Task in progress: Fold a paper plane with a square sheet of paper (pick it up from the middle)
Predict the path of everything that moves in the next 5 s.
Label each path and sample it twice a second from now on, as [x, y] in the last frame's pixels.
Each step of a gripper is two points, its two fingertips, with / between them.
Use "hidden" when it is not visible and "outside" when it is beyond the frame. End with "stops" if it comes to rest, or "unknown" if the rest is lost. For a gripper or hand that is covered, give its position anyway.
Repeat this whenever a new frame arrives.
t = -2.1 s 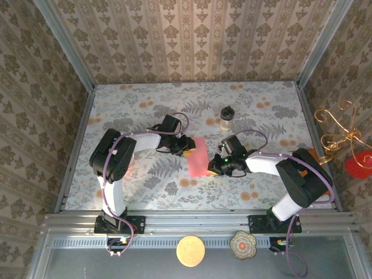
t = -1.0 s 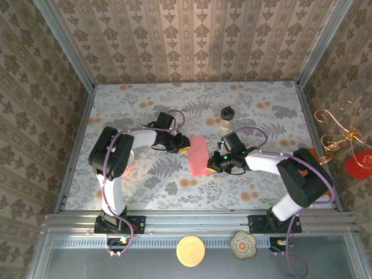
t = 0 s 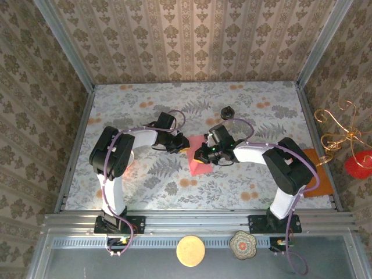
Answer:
robot's left gripper: [187, 149]/[190, 148] [187, 149]/[190, 148] [187, 149]/[190, 148] [187, 149]/[190, 148] [187, 149]/[190, 148] [187, 149]/[190, 148] [187, 149]/[190, 148] [187, 149]/[190, 148] [187, 149]/[189, 148] [181, 144]/[183, 142] [181, 148]/[182, 147]

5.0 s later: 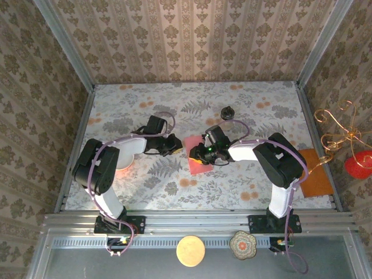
robot's left gripper: [181, 149]/[182, 147] [189, 155]/[190, 155] [191, 154]/[191, 154] [189, 158]/[189, 158] [189, 157]/[189, 157] [189, 158]/[189, 157] [196, 166]/[196, 165] [196, 170]/[196, 170] [195, 170]/[195, 170] stops
robot's right gripper: [190, 156]/[195, 159] [194, 159]/[195, 159] [194, 159]/[195, 159] [194, 159]/[194, 159] [198, 158]/[198, 158] stops

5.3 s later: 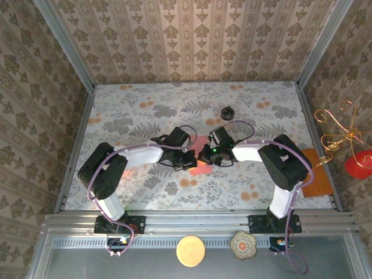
robot's left gripper: [195, 167]/[196, 167] [195, 168]/[196, 168] [194, 170]/[195, 170] [186, 178]/[187, 178] [193, 168]/[193, 168] [191, 170]/[192, 170] stops

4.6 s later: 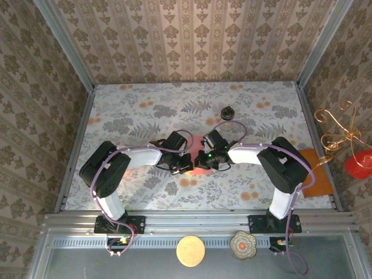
pink paper sheet: [199, 155] [199, 155] [199, 155] [199, 155] [199, 155] [199, 155] [199, 155] [199, 152] [199, 149] [198, 143] [196, 135]
robot's left gripper: [191, 170]/[192, 170] [191, 171]/[192, 171] [191, 170]/[192, 170] [192, 158]/[195, 156] [192, 158]/[194, 157] [191, 159]/[194, 158] [192, 159]/[194, 158] [191, 159]/[194, 158] [185, 152]/[188, 150] [180, 141]/[188, 132] [187, 134]/[191, 129]
robot's right gripper: [197, 165]/[197, 165] [207, 155]/[208, 155] [214, 145]/[215, 146] [211, 154]/[216, 158] [208, 156]/[213, 160] [205, 156]/[208, 158] [204, 156]/[207, 159] [201, 153]/[203, 155] [201, 152]/[202, 152] [199, 131]/[199, 131] [197, 124]/[197, 125]

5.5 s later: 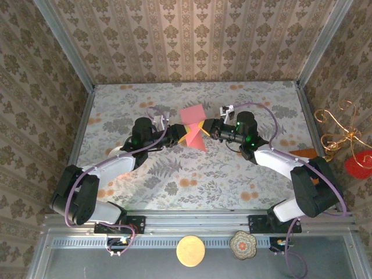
pink paper sheet: [194, 127] [184, 126] [175, 124] [173, 138] [174, 147] [179, 150] [184, 152] [190, 154] [195, 156] stops
robot's left gripper: [188, 133]/[190, 130] [188, 133]/[188, 132] [174, 129]/[175, 129] [166, 139]/[168, 139] [180, 151]/[190, 152] [140, 146]/[157, 137] [130, 147]/[148, 137] [146, 149]/[164, 141] [170, 159]/[186, 153] [178, 169]/[187, 164] [181, 171]/[188, 167]
robot's right gripper: [199, 123]/[200, 124] [204, 122]/[207, 126] [224, 125]/[231, 131] [228, 128]/[236, 133] [232, 131]/[240, 137] [189, 147]/[196, 149] [173, 152]/[180, 153] [191, 160]/[198, 160] [200, 151]/[205, 152] [200, 157]/[203, 159] [200, 158]/[203, 159]

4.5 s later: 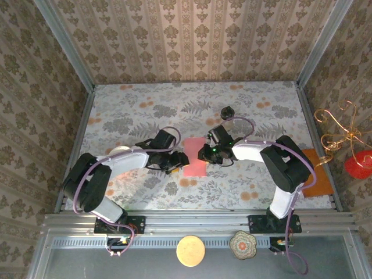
pink paper sheet: [195, 156] [195, 156] [195, 156] [195, 156] [195, 156] [195, 156] [194, 152] [189, 151] stops
robot's left gripper: [179, 169]/[187, 164] [181, 171]/[188, 167] [182, 172]/[188, 169] [187, 170]/[192, 167] [187, 163]/[191, 160] [186, 162]/[188, 160] [186, 158]/[187, 157] [184, 156]/[184, 155] stops
robot's right gripper: [200, 157]/[203, 159] [200, 158]/[203, 159] [200, 158]/[203, 159] [200, 158]/[203, 159] [200, 158]/[203, 159] [199, 157]/[203, 158] [199, 150]/[209, 151] [188, 162]/[198, 154] [186, 169]/[195, 158] [188, 165]/[192, 157] [188, 164]/[192, 157]

